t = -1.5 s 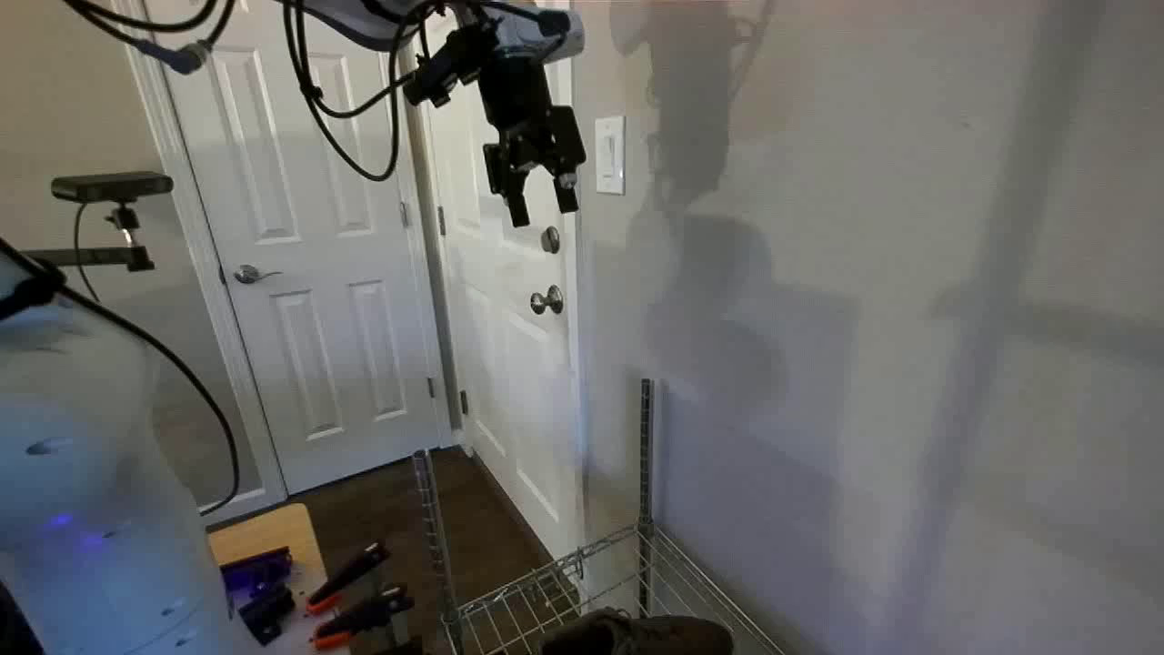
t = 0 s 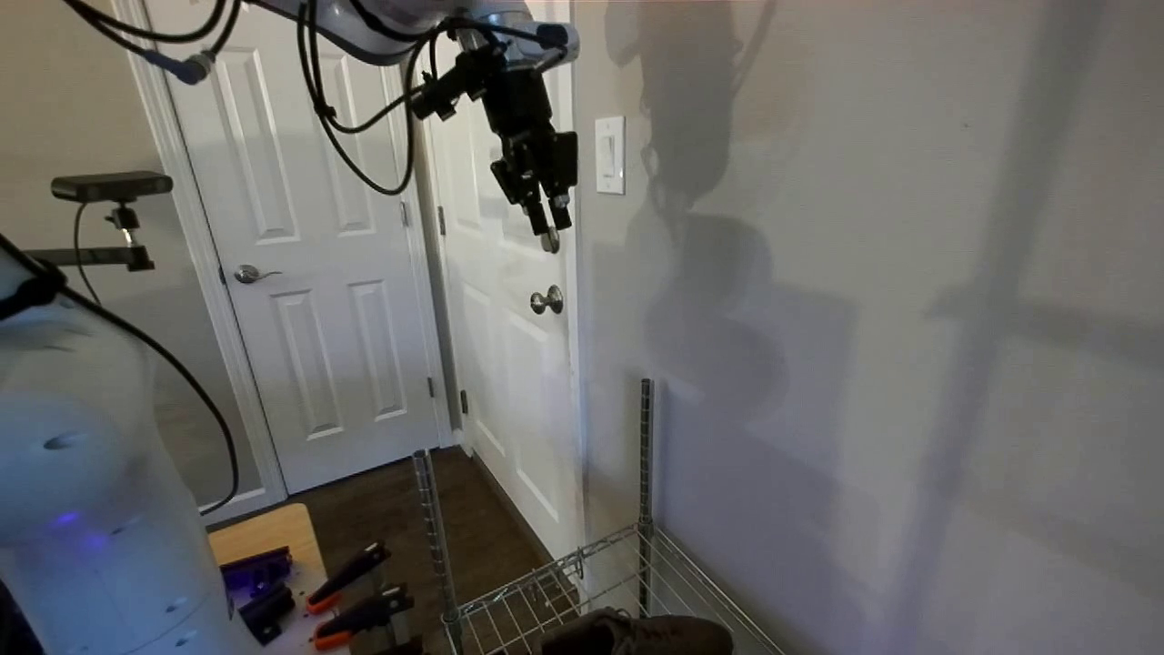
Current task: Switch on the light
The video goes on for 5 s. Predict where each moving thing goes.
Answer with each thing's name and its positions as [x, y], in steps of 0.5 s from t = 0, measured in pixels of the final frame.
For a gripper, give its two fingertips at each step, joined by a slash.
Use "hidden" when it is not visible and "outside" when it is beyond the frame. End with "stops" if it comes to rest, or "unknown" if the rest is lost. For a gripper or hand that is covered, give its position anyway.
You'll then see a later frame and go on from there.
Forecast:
black robot gripper: [542, 233]/[564, 226] [581, 243]/[586, 239] [598, 234]/[602, 231] [590, 217]/[594, 213] [580, 197]/[584, 194] [580, 178]/[584, 174] [585, 169]/[589, 165] [590, 160]/[593, 156] [595, 152]/[597, 148] [600, 144]/[602, 141] [602, 144]/[603, 140]

